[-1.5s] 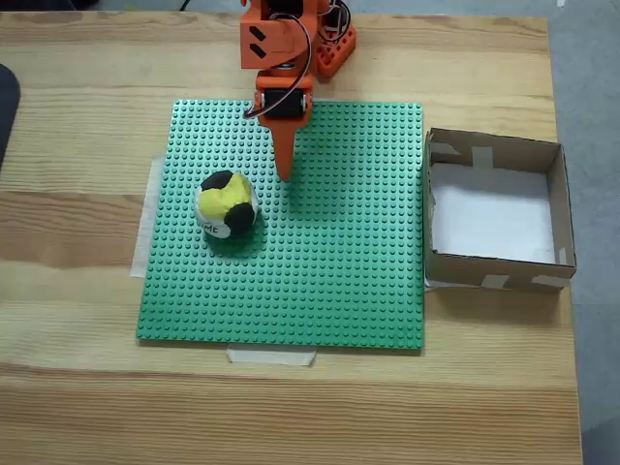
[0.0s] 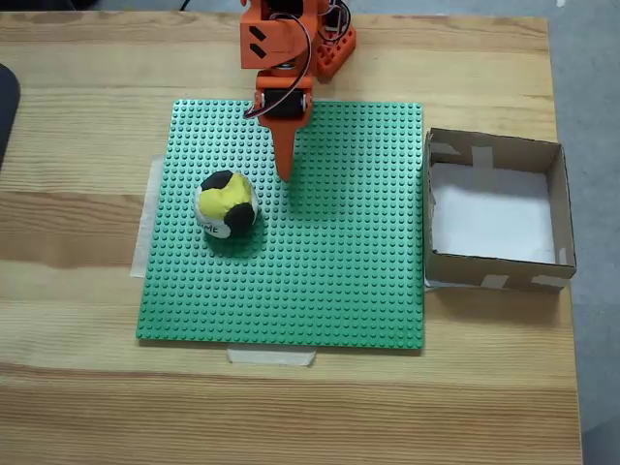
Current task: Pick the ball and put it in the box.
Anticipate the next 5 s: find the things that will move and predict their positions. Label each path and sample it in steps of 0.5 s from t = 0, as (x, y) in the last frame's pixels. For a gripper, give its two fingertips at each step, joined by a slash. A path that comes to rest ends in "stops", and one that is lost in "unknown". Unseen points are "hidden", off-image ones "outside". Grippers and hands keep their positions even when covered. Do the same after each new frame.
orange robot gripper: (285, 180)/(286, 178) (285, 180)/(286, 178) (285, 180)/(286, 178) (285, 180)/(286, 178) (285, 180)/(286, 178) (285, 180)/(286, 178) (285, 180)/(286, 178) (285, 180)/(286, 178) (285, 178)/(286, 176) (281, 167)/(282, 166) (275, 162)/(276, 160)

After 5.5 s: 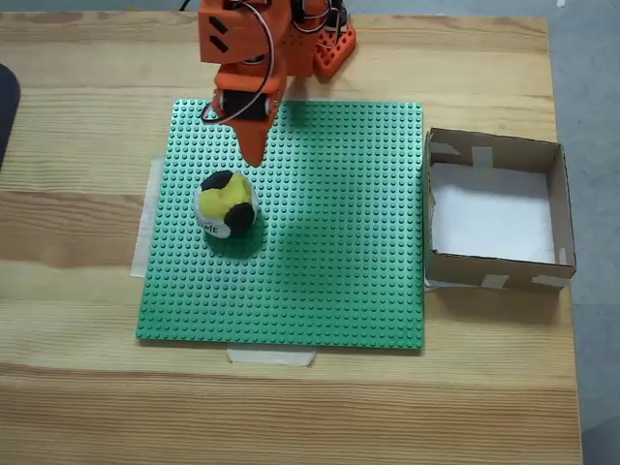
yellow, black and white soft ball: (226, 204) (226, 204) (226, 204) (226, 204) (225, 204) (225, 201) (226, 196) (227, 194) (227, 194) (240, 192) (269, 183)
orange robot gripper: (255, 166)/(257, 164) (239, 166)/(242, 164) (227, 171)/(230, 169) (221, 182)/(225, 179) (215, 192)/(223, 183) (209, 206)/(225, 182) (210, 214)/(228, 180) (215, 209)/(228, 180) (219, 202)/(228, 181) (234, 194)/(239, 178) (265, 186)/(269, 170)

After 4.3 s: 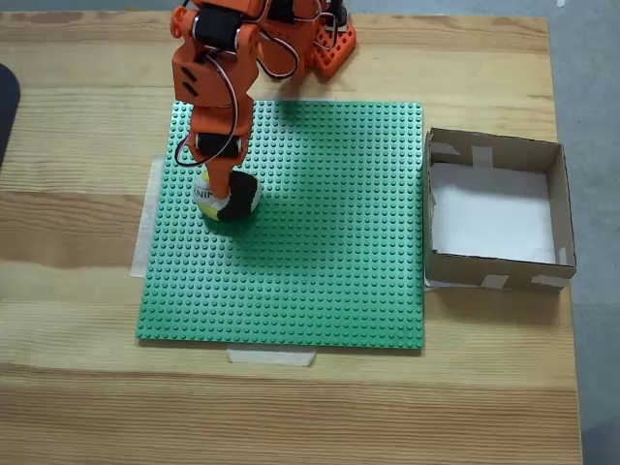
yellow, black and white soft ball: (228, 195) (257, 187) (287, 179) (317, 171) (367, 159) (417, 147) (436, 149) (458, 148) (477, 147) (484, 160) (484, 180)
orange robot gripper: (221, 198)/(228, 181) (253, 189)/(257, 173) (284, 181)/(286, 165) (316, 172)/(316, 157) (365, 161)/(361, 147) (415, 149)/(407, 138) (435, 151)/(425, 139) (458, 150)/(447, 137) (478, 149)/(466, 137) (485, 161)/(472, 146) (477, 173)/(463, 156)

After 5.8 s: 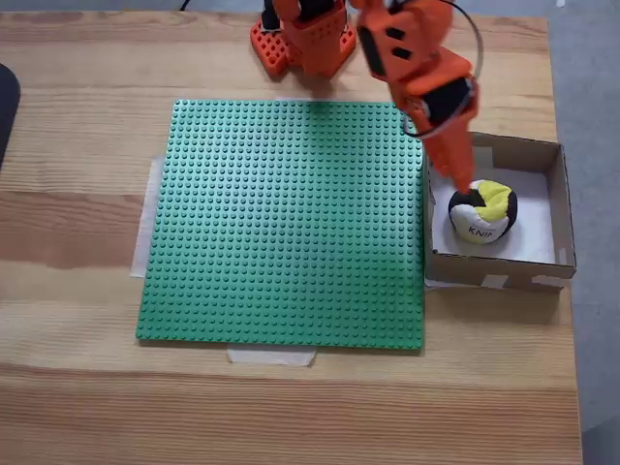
orange robot gripper: (464, 192)/(448, 171) (394, 190)/(387, 175) (325, 187)/(324, 173) (297, 170)/(298, 162) (291, 155)/(292, 151) (281, 152)/(282, 150) (280, 158)/(281, 156) (282, 167)/(283, 165) (287, 173)/(287, 171) (286, 181)/(287, 179) (282, 181)/(283, 179)

